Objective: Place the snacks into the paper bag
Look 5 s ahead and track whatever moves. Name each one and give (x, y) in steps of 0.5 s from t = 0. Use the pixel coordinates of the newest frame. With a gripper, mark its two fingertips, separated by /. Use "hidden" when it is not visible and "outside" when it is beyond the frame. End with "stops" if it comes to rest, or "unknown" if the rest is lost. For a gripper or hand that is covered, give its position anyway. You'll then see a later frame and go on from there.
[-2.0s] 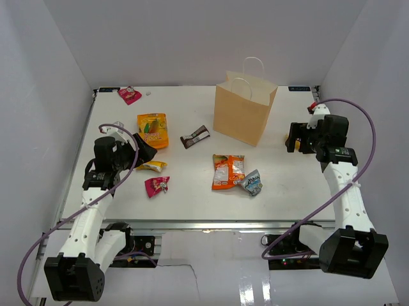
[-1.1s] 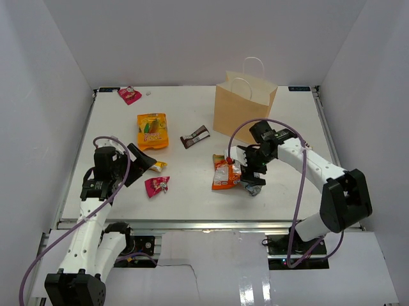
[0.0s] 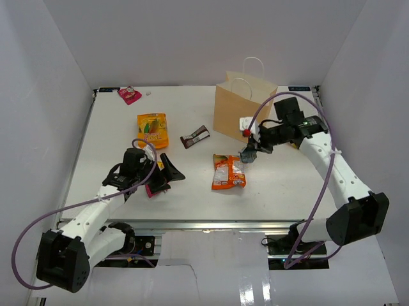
blue-silver snack packet: (249, 154) (265, 82) (264, 84) hidden hidden hidden hidden hidden hidden hidden hidden
orange and white chip bag: (229, 171) (229, 171) (229, 171) (229, 171) (229, 169) (215, 143) (224, 83) (236, 39) (248, 71) hidden hidden
robot's left gripper: (170, 185)/(184, 176) (188, 181)/(203, 175) (201, 173)/(218, 171) (208, 175)/(225, 173) (224, 170)/(225, 170) (215, 146)/(215, 146) (215, 86)/(215, 86) (228, 37)/(228, 37) (236, 72)/(237, 74) (234, 62)/(243, 74) (186, 92)/(207, 104)
robot's right gripper: (246, 149)/(246, 148) (275, 65)/(275, 65) (263, 84)/(275, 79) (262, 113)/(280, 100) (263, 143)/(278, 130) (265, 150)/(279, 137) (267, 151)/(281, 137) (267, 154)/(282, 140) (270, 153)/(286, 140) (273, 151)/(290, 141) (287, 144)/(303, 135)

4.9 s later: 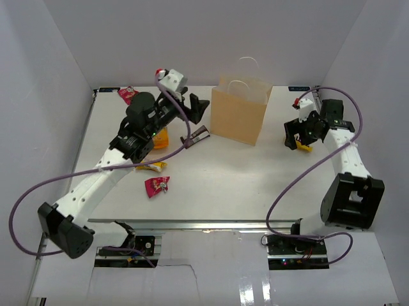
yellow candy packet with dark logo: (298, 143) (298, 143) (301, 145) (296, 138) (274, 88) (251, 78) hidden hidden hidden hidden hidden
small red snack packet: (157, 186) (157, 186) (157, 186) (157, 186) (157, 186) (157, 186) (157, 186) (156, 184) (164, 165) (184, 122) (211, 79)
robot's left gripper: (189, 88)/(209, 100) (172, 158)/(189, 160) (164, 182)/(177, 168) (156, 204)/(165, 186) (153, 211)/(162, 192) (154, 203)/(164, 185) (153, 199)/(161, 181) (157, 190)/(160, 181) (154, 181)/(157, 177) (183, 121)/(186, 119) (209, 66)/(211, 66)
robot's right gripper: (286, 144)/(304, 136) (295, 147)/(304, 136) (295, 147)/(299, 141) (293, 143)/(295, 140) (263, 83)/(266, 80) (245, 80)/(251, 75) (266, 98)/(276, 90) (264, 136)/(273, 127) (264, 143)/(272, 134) (264, 152)/(271, 144) (263, 158)/(271, 149)

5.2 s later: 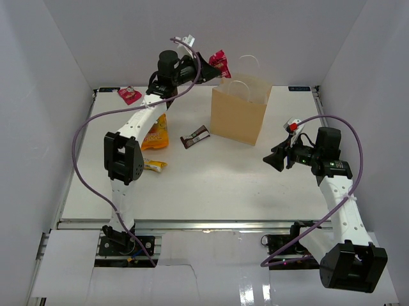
small red snack packet: (220, 65) (232, 73) hidden hidden hidden hidden hidden hidden hidden hidden hidden
brown chocolate bar: (195, 136) (195, 136) (195, 136) (195, 136) (195, 138) (197, 146) (199, 153) (225, 111) (250, 77) hidden hidden
robot's left gripper: (218, 72)/(221, 72) (229, 80)/(232, 80) (220, 74)/(230, 75) (154, 125)/(170, 124) (144, 177)/(158, 170) (146, 182)/(159, 172) (147, 188)/(156, 173) (149, 187)/(157, 171) (149, 185)/(158, 169) (151, 174)/(161, 157) (150, 174)/(158, 161)
robot's right gripper: (263, 158)/(271, 149) (263, 161)/(270, 152) (248, 175)/(247, 157) (207, 150)/(200, 133) (201, 143)/(196, 130) (198, 144)/(196, 141) (204, 163)/(204, 163) (218, 123)/(218, 123) (257, 64)/(257, 64) (250, 84)/(254, 80) (271, 98)/(277, 94)

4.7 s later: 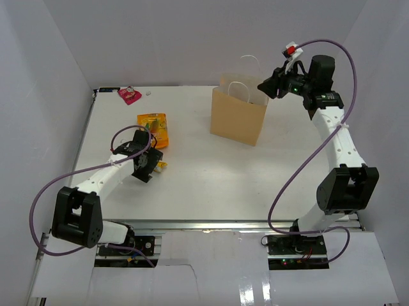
yellow candy packet with white label: (151, 165) (148, 166) (158, 158) (191, 166) (206, 162) (210, 151) (221, 115) (240, 74) (243, 98) hidden hidden
robot's left gripper: (151, 176)/(160, 160) (150, 173)/(154, 165) (156, 159)/(158, 156) (195, 177)/(197, 177) (212, 172)/(213, 174) (212, 167)/(216, 171) (198, 149)/(206, 157) (184, 155)/(195, 156) (168, 162)/(182, 153) (151, 149)/(168, 141) (129, 125)/(148, 122)
robot's right gripper: (258, 86)/(264, 82) (269, 112)/(275, 108) (265, 123)/(269, 117) (215, 158)/(217, 149) (205, 155)/(215, 153) (205, 154)/(207, 154) (216, 110)/(217, 107) (249, 48)/(252, 45) (245, 76)/(254, 68) (266, 90)/(279, 78) (258, 148)/(266, 136)

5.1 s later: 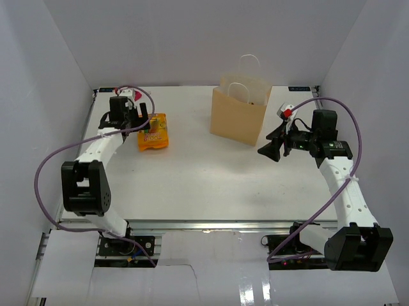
yellow-orange mango snack pouch: (153, 131) (153, 130) (159, 140) (169, 126) (172, 85) (218, 55) (240, 57) (241, 95) (240, 99) stops
robot's left gripper: (129, 125)/(148, 123) (142, 130)/(150, 128) (153, 134)/(153, 134) (171, 152)/(171, 152) (163, 89)/(163, 89) (208, 48)/(208, 48) (230, 53)/(230, 53) (232, 55)/(239, 63) (199, 49)/(212, 50) (119, 117)/(127, 101) (116, 99)/(130, 91)
robot's right gripper: (258, 150)/(266, 137) (257, 154)/(264, 141) (243, 174)/(244, 160) (205, 165)/(212, 153) (233, 166)/(233, 145) (254, 164)/(261, 147) (257, 167)/(265, 151) (257, 166)/(265, 150) (260, 163)/(270, 149) (264, 156)/(278, 145) (264, 157)/(277, 148)

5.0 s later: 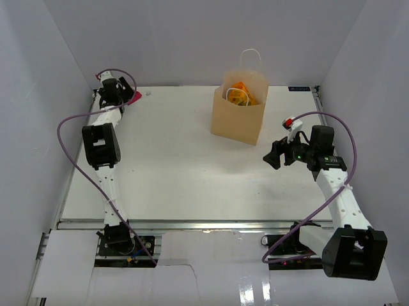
small red snack packet: (130, 96) (130, 96) (134, 97) (147, 115) (163, 141) (177, 115) (204, 86) (240, 85) hidden hidden hidden
robot's left gripper: (116, 99)/(130, 91) (117, 95)/(131, 90) (125, 95)/(132, 93) (143, 110)/(146, 109) (162, 142)/(165, 141) (176, 134)/(178, 134) (213, 59)/(215, 59) (235, 78)/(242, 79) (200, 83)/(219, 87) (149, 143)/(170, 145) (150, 153)/(170, 153)
robot's right gripper: (264, 157)/(277, 148) (264, 158)/(277, 150) (264, 158)/(277, 151) (266, 156)/(279, 148) (262, 158)/(272, 147) (249, 175)/(251, 155) (257, 170)/(264, 151) (263, 170)/(274, 154) (273, 155)/(290, 143) (287, 146)/(310, 142) (294, 141)/(318, 139)

